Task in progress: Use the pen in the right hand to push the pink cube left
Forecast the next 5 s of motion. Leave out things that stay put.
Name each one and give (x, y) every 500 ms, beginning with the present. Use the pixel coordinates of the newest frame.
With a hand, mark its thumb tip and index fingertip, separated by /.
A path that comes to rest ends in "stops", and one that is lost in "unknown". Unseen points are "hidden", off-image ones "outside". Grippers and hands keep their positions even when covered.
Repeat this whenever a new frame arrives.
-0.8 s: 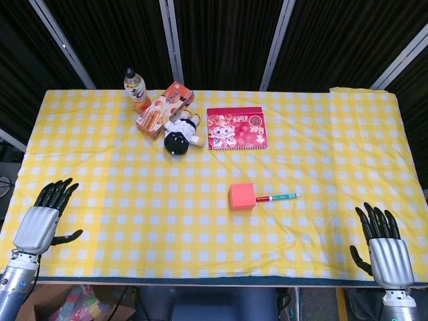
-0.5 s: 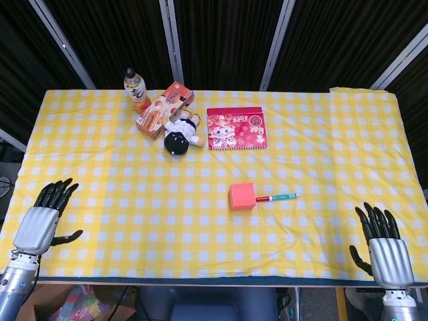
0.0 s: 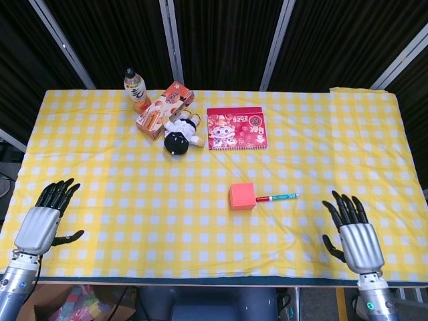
pink cube: (242, 197) (242, 197) (242, 197) (242, 197) (242, 197) (242, 197) (242, 197) (241, 197) (218, 196) (221, 196) (210, 196)
teal pen with red cap: (278, 197) (278, 197) (278, 197) (278, 197) (277, 201) (281, 196) (286, 194) (275, 196) (250, 193) (265, 194) (248, 197)
right robot hand: (324, 235)/(323, 201) (293, 220)/(290, 194) (272, 209)/(269, 190) (272, 207)/(270, 190) (269, 205)/(268, 196) (273, 199)/(273, 192) (278, 197)/(278, 191) (266, 199)/(267, 192) (242, 197)/(243, 190) (257, 197)/(258, 190) (240, 200)/(240, 193)

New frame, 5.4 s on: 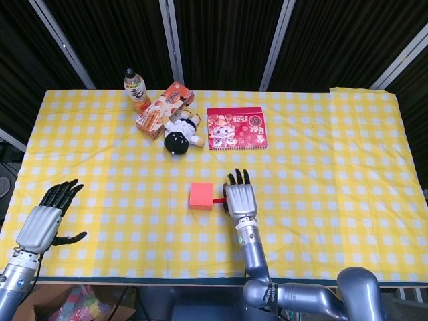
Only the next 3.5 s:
pink cube: (201, 196) (193, 196) (193, 196) (184, 196) (169, 196) (166, 196) stops
teal pen with red cap: (233, 199) (230, 200) (236, 197) (218, 196) (204, 196) (227, 191) (272, 190) (291, 192)
right robot hand: (225, 202)/(225, 196) (222, 204)/(221, 197) (228, 201)/(228, 194) (210, 199)/(209, 192) (196, 200)/(196, 193) (219, 194)/(218, 187) (263, 193)/(264, 186) (283, 197)/(283, 186)

